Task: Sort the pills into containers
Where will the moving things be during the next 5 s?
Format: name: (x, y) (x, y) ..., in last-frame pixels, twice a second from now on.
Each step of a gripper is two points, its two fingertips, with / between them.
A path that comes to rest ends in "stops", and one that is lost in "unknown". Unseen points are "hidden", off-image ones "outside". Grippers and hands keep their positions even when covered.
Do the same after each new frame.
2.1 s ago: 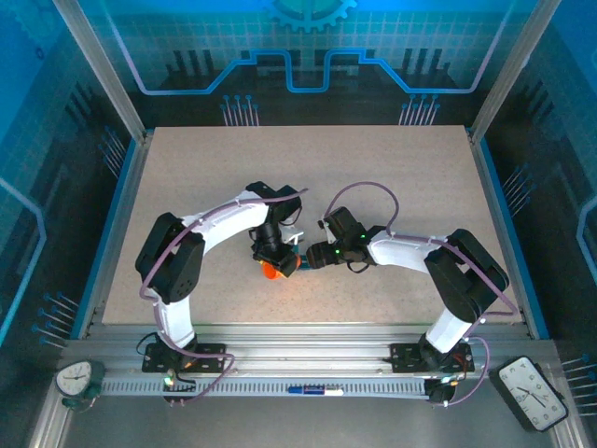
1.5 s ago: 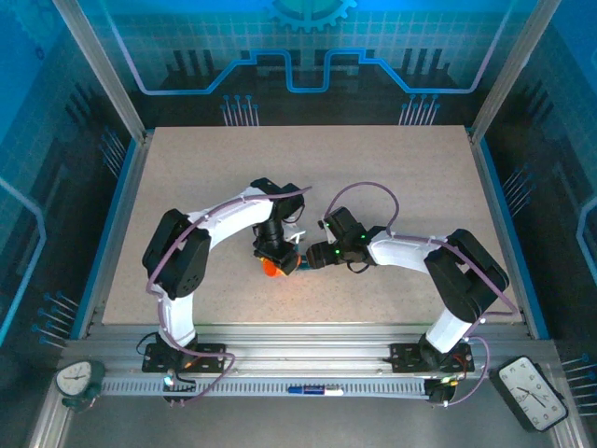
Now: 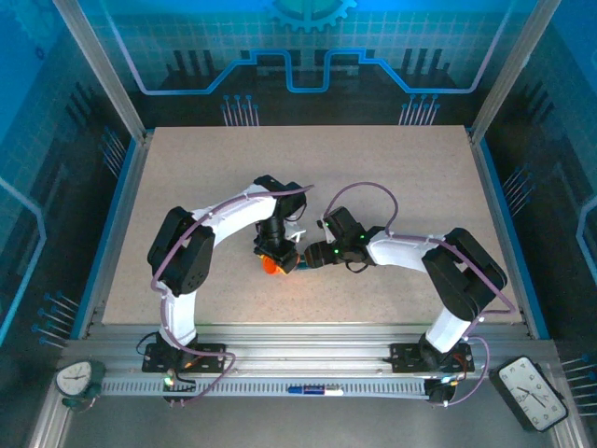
orange pill bottle: (279, 262) (280, 265) (281, 266) (283, 266) (287, 267) (288, 259) (292, 238) (298, 201) (304, 172) (310, 173) (309, 179)
robot's left gripper: (271, 266)/(284, 273) (271, 269)/(284, 277) (271, 271)/(284, 278) (274, 273)/(287, 279) (278, 273)/(291, 279) (280, 271)/(293, 278) (284, 248)/(296, 256) (290, 209)/(303, 220) (303, 166)/(317, 180) (309, 171)/(323, 184) (306, 180)/(319, 193)
robot's right gripper: (311, 258)/(333, 252) (311, 257)/(333, 252) (311, 257)/(333, 252) (311, 257)/(333, 252) (311, 256)/(333, 252) (311, 256)/(333, 252) (311, 255)/(333, 252) (319, 245)/(342, 243) (351, 224)/(376, 225) (359, 243)/(384, 242) (357, 244)/(380, 242)

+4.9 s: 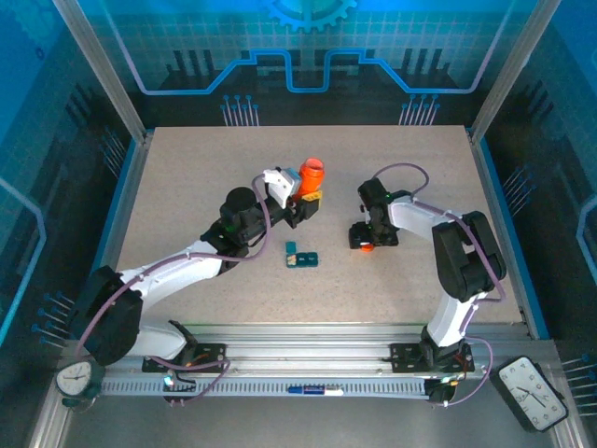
orange pill bottle: (310, 179) (308, 179) (309, 180) (312, 185) (315, 190) (321, 192) (328, 192) (331, 191) stops
orange bottle cap: (367, 243) (367, 243) (365, 244) (364, 216) (363, 188) (358, 174) (354, 175) (350, 177) (346, 178) (343, 180) (342, 182)
robot's left gripper: (307, 179)/(320, 192) (305, 180)/(318, 192) (306, 180)/(318, 192) (307, 179)/(319, 190) (312, 187)/(322, 199) (319, 191)/(327, 205) (325, 189)/(333, 203) stops
robot's right gripper: (357, 245)/(381, 244) (357, 243)/(378, 241) (357, 245)/(373, 243) (354, 219)/(369, 218) (358, 177)/(373, 178) (350, 172)/(364, 173) (347, 171)/(360, 172) (343, 177)/(356, 177) (334, 180)/(347, 179) (335, 184)/(347, 184) (333, 186)/(345, 186)

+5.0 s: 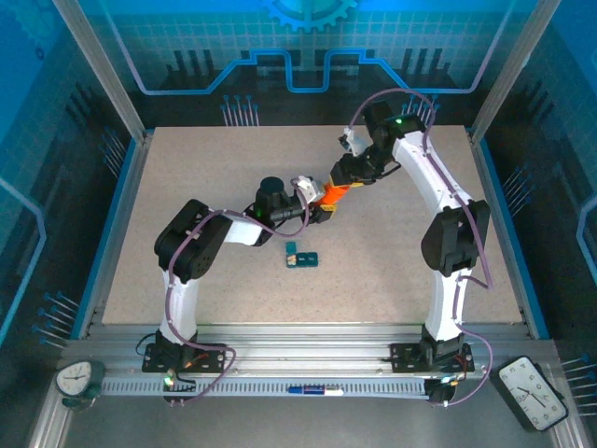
orange pill bottle: (333, 193) (331, 196) (332, 194) (332, 187) (332, 178) stops
orange bottle cap: (342, 182) (341, 185) (339, 183) (337, 176) (336, 166) stops
robot's left gripper: (329, 192)/(335, 206) (326, 196)/(332, 210) (327, 191)/(334, 206) (328, 193)/(335, 206) (334, 184)/(338, 196) (337, 184)/(339, 195) (338, 183)/(340, 194) (337, 186)/(339, 197) (334, 189)/(337, 200) (334, 183)/(337, 195) (334, 184)/(337, 195)
robot's right gripper: (333, 186)/(345, 186) (329, 189)/(342, 191) (327, 183)/(347, 188) (343, 159)/(364, 165) (345, 157)/(366, 156) (330, 159)/(349, 156) (327, 161)/(340, 158) (328, 163)/(339, 161) (327, 165)/(340, 168) (328, 158)/(341, 162) (326, 161)/(338, 162)

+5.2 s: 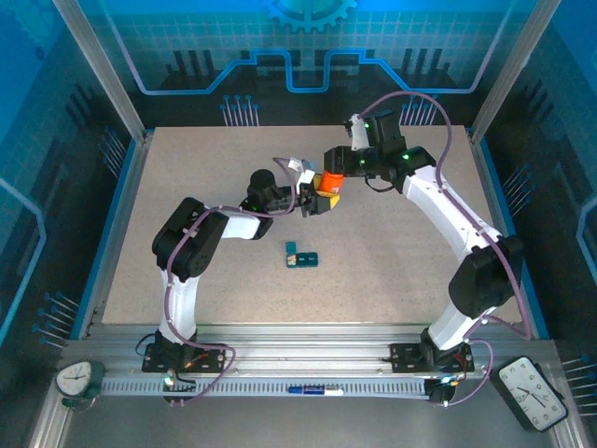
orange pill bottle: (330, 182) (333, 188) (333, 188) (333, 187) (333, 186) (332, 184) (330, 186) (331, 188) (332, 190) stops
robot's left gripper: (334, 185)/(337, 196) (335, 190)/(339, 201) (335, 190)/(338, 201) (335, 189)/(338, 201) (336, 188)/(338, 200) (335, 186)/(338, 198) (335, 187)/(338, 199) (336, 191)/(339, 202) (337, 192)/(340, 204) (337, 195)/(340, 207) (338, 198)/(340, 209)
robot's right gripper: (325, 164)/(338, 164) (328, 168)/(341, 169) (330, 168)/(342, 170) (329, 168)/(342, 169) (332, 166)/(344, 170) (330, 164)/(343, 168) (324, 168)/(337, 167) (324, 172)/(338, 171) (326, 174)/(340, 172) (327, 176)/(341, 174) (329, 178)/(343, 176)

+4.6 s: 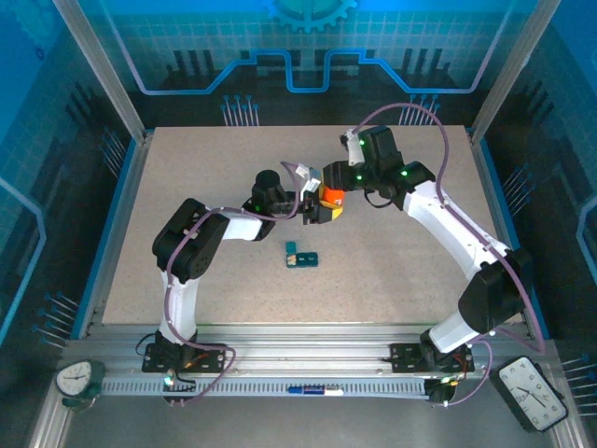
orange pill bottle: (333, 193) (335, 193) (331, 184) (328, 176) (328, 176) (334, 188) (336, 191) (336, 191) (335, 190) (335, 183) (334, 176)
orange bottle cap: (335, 180) (336, 180) (333, 170) (331, 164) (331, 165) (339, 176) (341, 179) (341, 178) (340, 177) (338, 171) (337, 164)
robot's left gripper: (338, 196)/(340, 208) (339, 197)/(340, 209) (336, 189)/(338, 201) (333, 181)/(336, 193) (333, 181)/(336, 194) (338, 194)/(340, 208) (338, 195)/(340, 209) (338, 194)/(340, 208) (338, 194)/(341, 208) (338, 188)/(341, 201) (340, 184)/(341, 196)
robot's right gripper: (328, 177)/(341, 175) (329, 177)/(343, 175) (327, 184)/(346, 183) (333, 185)/(358, 185) (360, 166)/(385, 165) (342, 175)/(365, 168) (333, 181)/(356, 174) (333, 182)/(352, 176) (340, 182)/(363, 179) (353, 192)/(374, 191) (340, 181)/(357, 175)

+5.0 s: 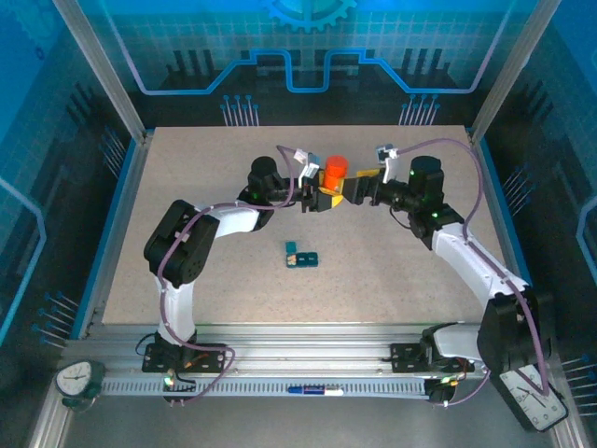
orange bottle cap: (337, 164) (337, 163) (338, 161) (339, 159) (341, 159) (343, 160) (345, 160) (345, 164) (346, 168) stops
robot's right gripper: (340, 181)/(357, 175) (329, 183)/(344, 176) (328, 181)/(339, 176) (329, 178)/(337, 174) (331, 179)/(338, 175) (334, 179)/(341, 177) (336, 180)/(348, 177) (353, 184)/(371, 180) (358, 147)/(381, 145) (343, 168)/(367, 164) (335, 173)/(358, 168)

